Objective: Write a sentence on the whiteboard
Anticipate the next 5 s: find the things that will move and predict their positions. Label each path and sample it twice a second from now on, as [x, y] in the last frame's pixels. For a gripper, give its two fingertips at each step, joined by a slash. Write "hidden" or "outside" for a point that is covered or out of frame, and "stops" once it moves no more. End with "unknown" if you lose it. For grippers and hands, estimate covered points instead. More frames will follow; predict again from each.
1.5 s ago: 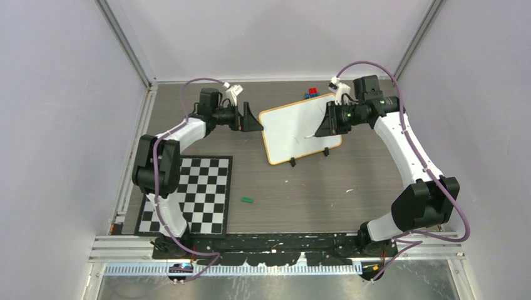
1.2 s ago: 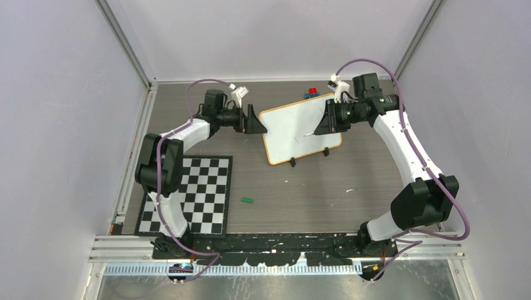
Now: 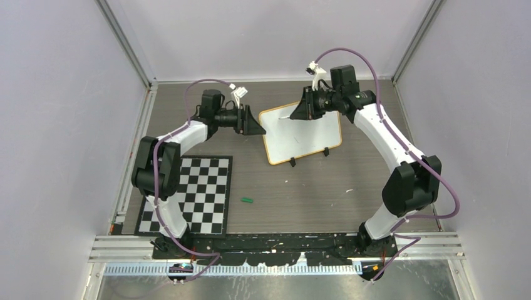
white marker pen: [293, 117] [287, 118] [281, 120] [280, 122] [282, 123] [287, 116] [291, 115] [292, 116] [291, 118] [286, 121] [282, 120]
robot's left gripper: [261, 130]/[266, 131] [265, 129]/[266, 129] [265, 130]/[265, 130] [265, 133]/[266, 133] [267, 136]/[268, 137] [265, 143]/[269, 144] [277, 142]/[278, 142] [278, 138]/[279, 139] [271, 141]/[274, 142] stops
robot's right gripper: [292, 117]/[293, 117] [285, 112]/[286, 112] [279, 120]/[280, 119] [279, 123]/[280, 123] [279, 125]/[281, 125] [287, 116]/[289, 115] [289, 115]/[290, 115] [290, 116]/[291, 115] [290, 119]/[291, 119] [283, 123]/[284, 122] [281, 121]/[283, 120]

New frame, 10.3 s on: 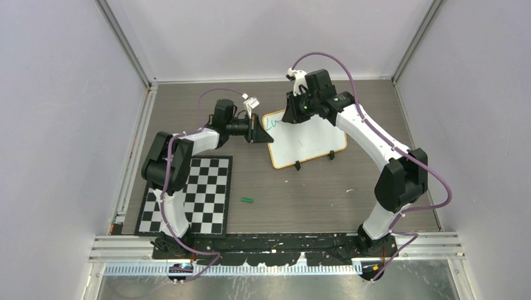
robot's right gripper: [284, 120]/[286, 119] [280, 120]/[282, 119] [283, 121]/[285, 120] [285, 119]/[286, 118] [287, 122]/[289, 121] [288, 124]/[290, 124] [291, 118]/[293, 117] stops

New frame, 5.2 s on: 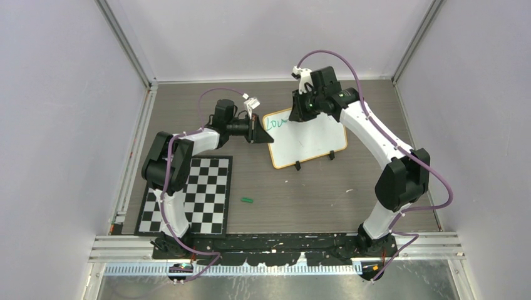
white marker pen: [293, 119] [293, 125] [297, 124] [301, 121] [307, 120] stops
robot's left gripper: [273, 140]/[274, 140] [273, 140]/[274, 140] [273, 140]/[274, 141] [271, 141]/[276, 145] [258, 132]/[267, 136] [264, 131]/[274, 135] [273, 133]/[278, 135] stops
robot's right gripper: [291, 119]/[293, 118] [292, 124]/[294, 123] [297, 123]/[298, 122] [298, 121]/[300, 120] [309, 118]/[311, 118] stops

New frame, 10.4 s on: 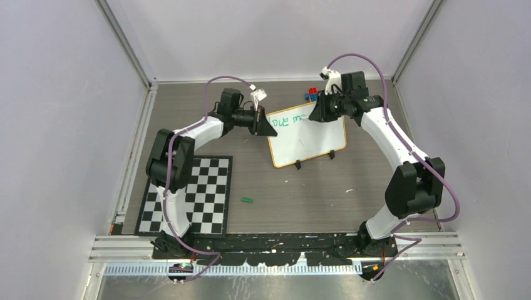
white marker pen: [312, 119] [316, 116] [316, 117] [317, 118] [318, 113] stops
robot's right gripper: [312, 118]/[313, 117] [315, 116]/[317, 116] [315, 115]/[317, 115] [316, 118]/[318, 117] [317, 114]/[319, 113] [318, 111]/[319, 110] [317, 118]/[319, 118] [321, 112]/[323, 111] [320, 111]/[322, 110] [315, 116]/[317, 116] [320, 115]/[322, 115]

